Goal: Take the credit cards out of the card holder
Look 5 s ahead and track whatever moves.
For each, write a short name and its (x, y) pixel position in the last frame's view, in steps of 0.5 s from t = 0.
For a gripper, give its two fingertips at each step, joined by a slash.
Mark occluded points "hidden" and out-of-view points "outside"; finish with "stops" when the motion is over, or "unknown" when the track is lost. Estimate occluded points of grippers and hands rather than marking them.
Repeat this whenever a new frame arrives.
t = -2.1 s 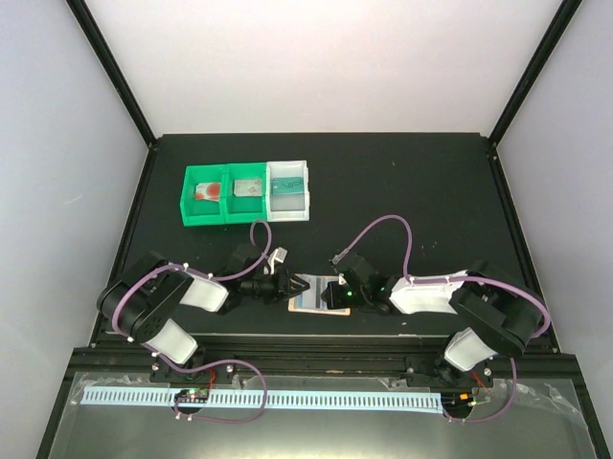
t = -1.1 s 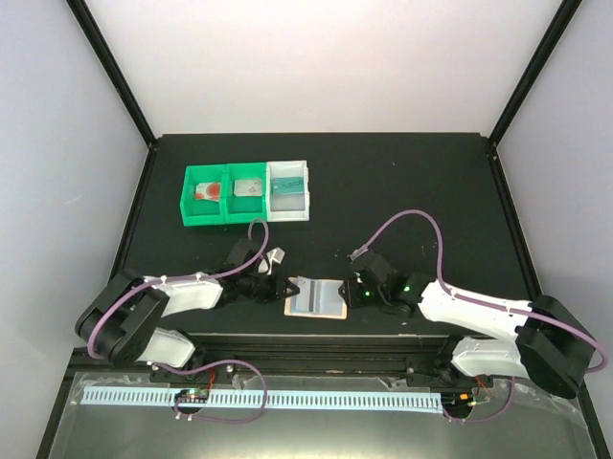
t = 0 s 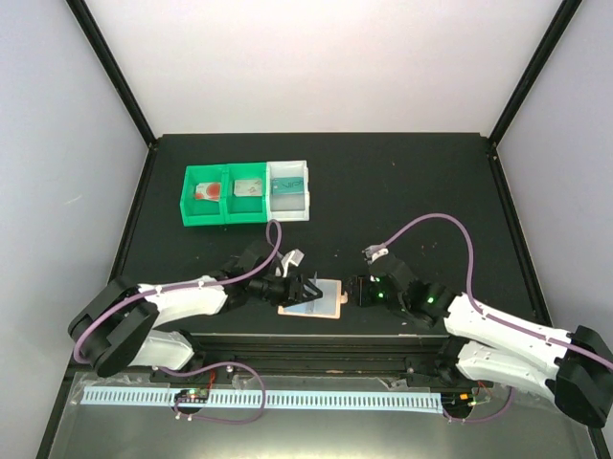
robot's left gripper: (312, 297)/(321, 294) (310, 291)/(320, 289) (296, 295)/(306, 291) (297, 296)/(306, 293) (299, 297)/(308, 293) (305, 300)/(313, 296) (304, 297)/(313, 294) (302, 299)/(312, 296) (306, 298)/(316, 295) (303, 298)/(315, 295) (310, 299)/(316, 297)
robot's right gripper: (343, 284)/(360, 282) (343, 283)/(360, 281) (329, 289)/(340, 288) (324, 292)/(331, 292) (327, 297)/(332, 297) (326, 297)/(331, 296) (328, 297)/(332, 297) (327, 293)/(333, 293) (333, 296)/(339, 295) stops

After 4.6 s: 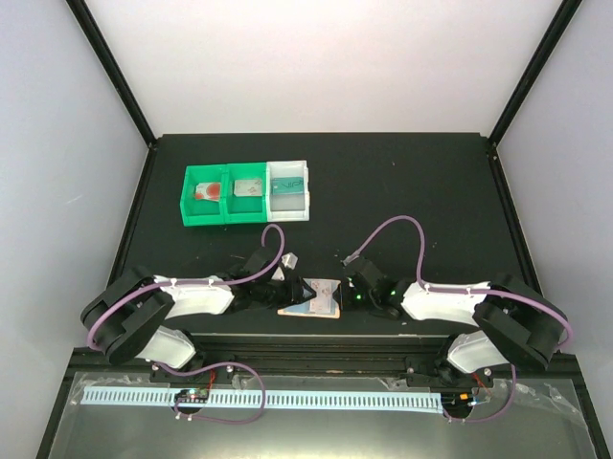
pale pink floral credit card: (322, 296) (323, 296) (323, 296) (320, 296) (319, 296) (317, 296) (315, 296) (306, 292) (299, 286) (306, 284) (312, 302)
robot's left gripper: (303, 298)/(315, 295) (313, 300)/(316, 299) (313, 299)/(318, 298) (305, 302)/(315, 299) (308, 304)/(313, 302) (310, 302)/(311, 302) (308, 302)/(309, 302) (302, 302)/(302, 302) (291, 287)/(291, 287) (296, 291)/(296, 291) (301, 308)/(301, 308)
robot's right gripper: (334, 296)/(339, 295) (334, 296)/(338, 295) (334, 296)/(338, 295) (328, 299)/(334, 298) (324, 297)/(328, 297) (325, 297)/(329, 297) (326, 297)/(329, 297) (327, 297)/(330, 297) (333, 288)/(339, 286) (324, 275)/(333, 267) (312, 288)/(319, 278)

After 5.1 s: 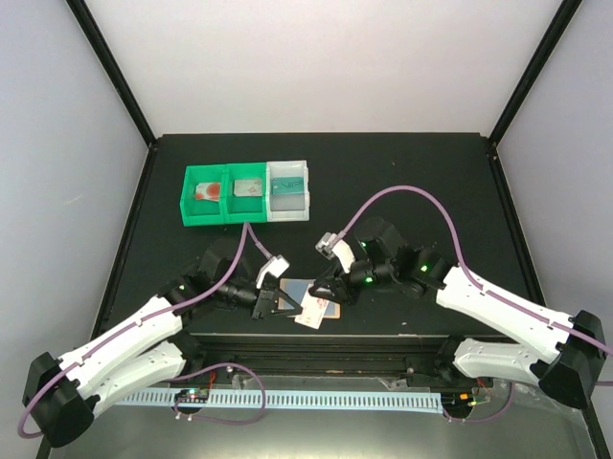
pale pink floral credit card: (313, 306) (308, 304) (294, 277) (292, 246) (293, 234) (294, 236) (295, 239) (293, 243) (285, 235) (273, 225) (250, 209)
robot's left gripper: (301, 310)/(301, 310) (289, 291)/(294, 296) (261, 264)/(275, 267) (265, 263)/(269, 259) (276, 254)/(277, 249) (274, 250)/(273, 247) (277, 246)/(277, 245) (276, 248)/(276, 248) (269, 242)/(269, 242) (261, 221)/(261, 221) (238, 212)/(238, 211)
robot's right gripper: (311, 292)/(315, 285) (308, 287)/(308, 287) (301, 260)/(301, 260) (307, 224)/(307, 224) (312, 220)/(312, 220) (311, 222)/(311, 222) (312, 226)/(312, 226) (321, 227)/(323, 230) (343, 239)/(357, 238) (354, 255)/(373, 252) (349, 258)/(370, 254)

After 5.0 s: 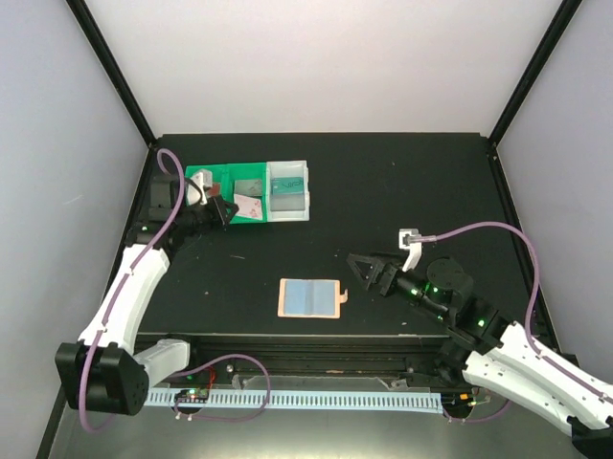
pale pink floral credit card: (248, 208) (248, 195) (247, 182) (247, 179) (248, 181) (248, 185) stops
robot's left gripper: (235, 208)/(236, 208) (234, 201)/(234, 200) (238, 173)/(238, 173) (240, 175)/(241, 174) (242, 179)/(242, 179) (241, 179)/(244, 177) (234, 169)/(247, 162) (214, 165)/(242, 152) (222, 229)/(250, 219) (269, 279)/(289, 274) (283, 290)/(300, 285)
robot's right gripper: (348, 258)/(370, 254) (346, 256)/(370, 254) (345, 253)/(370, 253) (344, 253)/(370, 253) (346, 252)/(372, 252) (346, 251)/(373, 251) (347, 252)/(374, 253) (351, 253)/(380, 253) (337, 273)/(365, 273) (338, 289)/(356, 288) (341, 298)/(354, 297)

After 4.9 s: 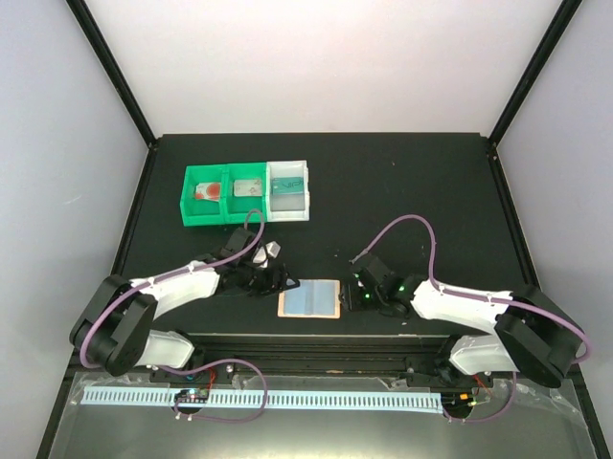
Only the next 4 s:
tan card holder with blue sleeves: (309, 298) (312, 298) (315, 297) (320, 295) (323, 292) stops
robot's left gripper: (282, 290)/(299, 284) (290, 293)/(303, 288) (286, 286)/(302, 281) (290, 296)/(302, 291) (297, 294)/(304, 292) (277, 275)/(301, 271) (244, 239)/(276, 241) (228, 235)/(259, 241) (236, 239)/(264, 246)
robot's right gripper: (340, 297)/(355, 296) (343, 298)/(351, 297) (346, 298)/(350, 298) (346, 298)/(350, 298) (348, 296)/(352, 296) (346, 277)/(369, 276) (360, 242)/(394, 243) (368, 239)/(400, 240) (369, 240)/(400, 242)

